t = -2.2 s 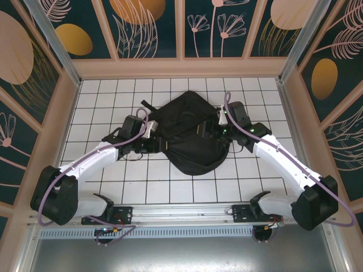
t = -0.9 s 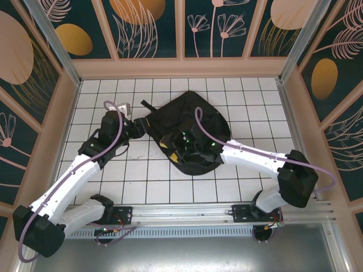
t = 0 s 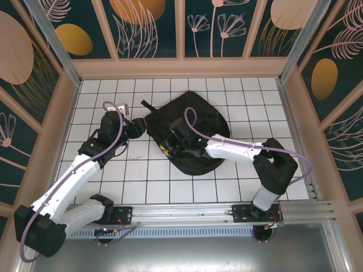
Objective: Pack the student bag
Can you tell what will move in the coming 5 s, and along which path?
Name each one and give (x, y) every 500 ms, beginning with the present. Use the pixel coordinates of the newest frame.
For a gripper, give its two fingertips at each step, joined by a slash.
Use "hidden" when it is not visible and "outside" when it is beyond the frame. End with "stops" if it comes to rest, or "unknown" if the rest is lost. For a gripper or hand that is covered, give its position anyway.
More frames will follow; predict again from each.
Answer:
black backpack: (189, 132) (190, 129) (191, 128) (191, 128) (191, 127) (190, 127) (189, 126) (187, 124) (185, 123) (188, 121) (191, 121)
left gripper: (146, 122)/(146, 126) (153, 130)/(152, 133) (158, 129)/(155, 139) (160, 124)/(156, 139) (160, 125)/(158, 134) (159, 127)/(159, 130) (158, 126)/(158, 129) (157, 124)/(156, 127) (155, 122)/(155, 125) (158, 107)/(158, 110) (160, 103)/(160, 106)
right gripper: (161, 146)/(164, 152) (164, 142)/(166, 145) (165, 140)/(166, 142) (164, 139)/(165, 142) (166, 139)/(167, 142) (169, 140)/(171, 142) (175, 142)/(176, 145) (181, 145)/(182, 148) (187, 149)/(187, 152) (173, 142)/(174, 144) (163, 136)/(164, 139)

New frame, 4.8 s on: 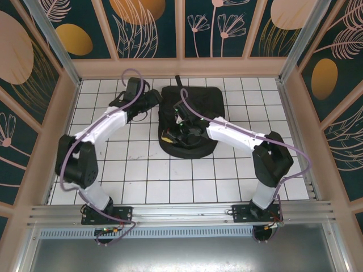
black backpack: (191, 121) (191, 121) (191, 121) (190, 121) (190, 121) (189, 121) (189, 120) (183, 119) (181, 118) stops
left gripper: (161, 96)/(160, 99) (161, 112)/(161, 115) (164, 123)/(163, 127) (163, 125)/(162, 128) (162, 126)/(161, 129) (161, 126)/(160, 129) (160, 125)/(159, 128) (153, 113)/(153, 117) (150, 115)/(150, 119) (148, 122)/(147, 125) (146, 128)/(145, 131)
right gripper: (162, 135)/(163, 138) (163, 137)/(164, 140) (163, 137)/(164, 140) (163, 138)/(164, 141) (166, 142)/(167, 145) (173, 144)/(174, 147) (180, 146)/(181, 149) (162, 138)/(163, 140) (155, 135)/(156, 138) (152, 135)/(153, 138) (149, 135)/(150, 138)

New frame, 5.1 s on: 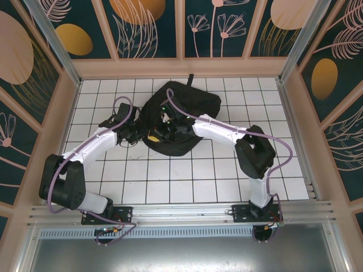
black backpack: (179, 117) (178, 117) (177, 117) (172, 113) (166, 110) stops
left gripper: (146, 129)/(145, 133) (145, 130)/(144, 133) (144, 129)/(143, 132) (136, 119)/(135, 123) (128, 110)/(127, 113) (134, 117)/(131, 123) (136, 123)/(133, 128) (136, 128)/(134, 130) stops
right gripper: (149, 135)/(149, 138) (157, 138)/(158, 141) (162, 139)/(162, 142) (150, 131)/(151, 134) (139, 123)/(140, 127) (139, 126)/(139, 129) (139, 130)/(140, 132) (140, 132)/(140, 135) (150, 131)/(151, 134) (161, 130)/(161, 133) (170, 130)/(171, 132)

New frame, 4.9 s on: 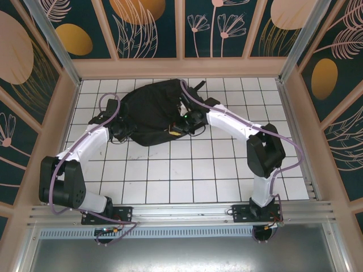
black backpack: (164, 112) (165, 112) (166, 113) (171, 116) (186, 117) (192, 116) stops
left gripper: (136, 128)/(134, 130) (136, 128)/(135, 131) (139, 131)/(138, 133) (155, 136)/(154, 139) (198, 140)/(196, 144) (194, 123)/(191, 130) (132, 112)/(145, 114) (91, 128)/(118, 120) (92, 129)/(118, 124) (93, 126)/(119, 123) (93, 125)/(119, 123)
right gripper: (169, 130)/(170, 133) (174, 129)/(175, 132) (177, 126)/(181, 130) (182, 114)/(196, 122) (207, 104)/(220, 114) (225, 100)/(235, 112) (237, 103)/(254, 110) (245, 120)/(272, 126) (247, 126)/(275, 133) (246, 124)/(273, 129) (244, 123)/(271, 127)

